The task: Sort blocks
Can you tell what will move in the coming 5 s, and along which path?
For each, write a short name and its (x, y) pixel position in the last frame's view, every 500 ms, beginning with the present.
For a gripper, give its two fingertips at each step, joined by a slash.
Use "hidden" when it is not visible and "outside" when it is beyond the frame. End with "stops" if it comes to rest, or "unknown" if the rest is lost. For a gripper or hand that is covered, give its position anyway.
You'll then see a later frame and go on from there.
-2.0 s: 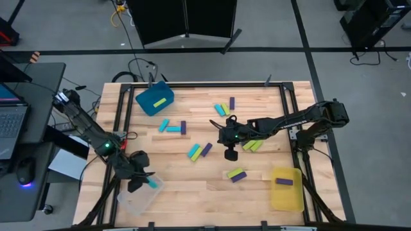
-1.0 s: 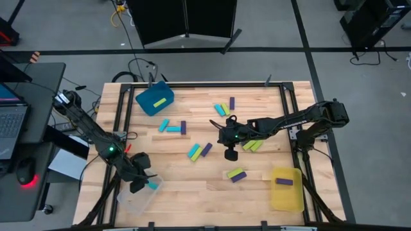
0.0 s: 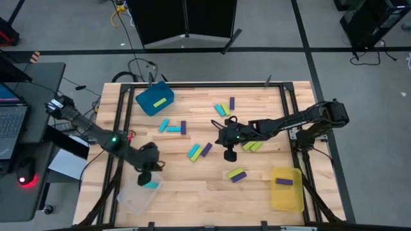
purple block: (183, 128) (183, 128) (183, 128) (183, 128) (188, 129) (189, 129) (189, 129) (191, 130) (194, 134) (205, 139) (215, 139)
robot's left gripper: (163, 170)/(163, 170) (176, 152)/(176, 152) (182, 141)/(182, 141) (179, 126)/(179, 126) (188, 124)/(188, 125) (190, 126)/(192, 130) (185, 125)/(189, 132) (185, 128)/(189, 134) (190, 134)/(191, 137) (205, 139)/(205, 143) (214, 138)/(214, 142)
robot's right gripper: (216, 143)/(216, 143) (216, 142)/(216, 142) (222, 139)/(222, 139) (224, 139)/(224, 139) (224, 140)/(224, 139) (224, 140)/(224, 140) (224, 140)/(224, 140) (224, 140)/(224, 140) (224, 141)/(224, 140) (223, 146)/(223, 144) (224, 146)/(225, 143)

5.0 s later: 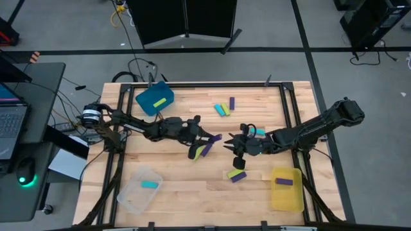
purple block: (215, 139) (212, 137) (214, 134) (219, 134) (222, 135) (223, 135) (236, 146) (251, 160) (266, 174) hidden hidden
robot's left gripper: (214, 138)/(214, 142) (212, 136)/(212, 141) (213, 133)/(213, 138) (219, 133)/(219, 138) (223, 134)/(222, 139) (224, 132)/(223, 140) (223, 129)/(223, 138) (223, 124)/(223, 133) stops
robot's right gripper: (224, 146)/(225, 143) (219, 140)/(221, 134) (219, 141)/(221, 130) (220, 141)/(222, 129) (221, 138)/(222, 131) (221, 137)/(222, 132) (230, 140)/(230, 134) (245, 160)/(246, 155) (268, 183)/(269, 178) (283, 195)/(284, 189) (284, 192)/(284, 186)

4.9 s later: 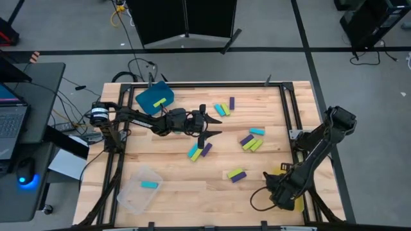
robot's left gripper: (222, 123)/(222, 132) (222, 123)/(222, 132) (222, 123)/(222, 132) (222, 122)/(222, 132) (221, 123)/(221, 131) (216, 126)/(216, 132) (214, 128)/(214, 133) stops
robot's right gripper: (285, 192)/(285, 186) (285, 190)/(285, 185) (285, 190)/(285, 184) (288, 188)/(288, 181) (280, 174)/(280, 174) (262, 152)/(262, 150) (261, 146)/(259, 141) (261, 145)/(259, 138) (261, 146)/(259, 139) (260, 148)/(258, 143) (258, 152)/(257, 148)

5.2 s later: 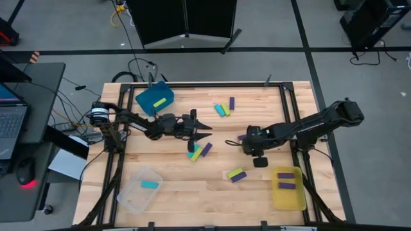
lime green block: hidden (226, 140) (217, 131) (215, 129) (215, 130) (215, 131) (209, 133) hidden hidden hidden hidden
robot's left gripper: (212, 128)/(212, 134) (202, 129)/(202, 133) (207, 131)/(207, 135) (213, 126)/(213, 136) (218, 127)/(218, 137) (218, 130)/(218, 135) (211, 130)/(211, 136) (183, 114)/(183, 119) (168, 103)/(170, 107) (161, 101)/(163, 104) (159, 94)/(161, 97)
robot's right gripper: (250, 152)/(249, 148) (224, 142)/(224, 138) (216, 133)/(217, 128) (215, 133)/(216, 128) (215, 134)/(216, 130) (215, 135)/(216, 130) (219, 134)/(221, 125) (222, 130)/(222, 130) stops

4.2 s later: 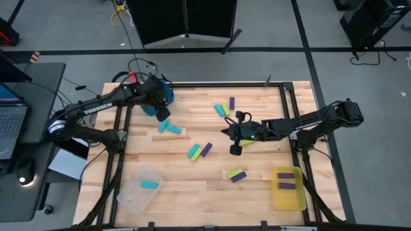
robot's left gripper: (164, 102)/(166, 106) (160, 96)/(162, 100) (158, 93)/(160, 96) (158, 94)/(160, 97) (157, 95)/(159, 98) (156, 95)/(159, 98) (156, 95)/(159, 98) (157, 95)/(159, 98) (159, 97)/(161, 100) stops

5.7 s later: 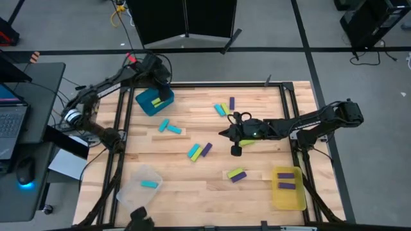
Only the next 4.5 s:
teal block: (174, 129) (174, 129) (174, 129) (174, 129) (174, 129) (174, 129) (175, 129) (178, 130) (179, 141) (167, 162)
robot's left gripper: (168, 84)/(171, 90) (179, 99)/(180, 107) (181, 116)/(181, 125) (174, 129)/(173, 137) (176, 128)/(175, 135) (175, 125)/(174, 133) (175, 126)/(174, 133) (179, 128)/(178, 132) (181, 140)/(181, 144) (167, 160)/(168, 164)

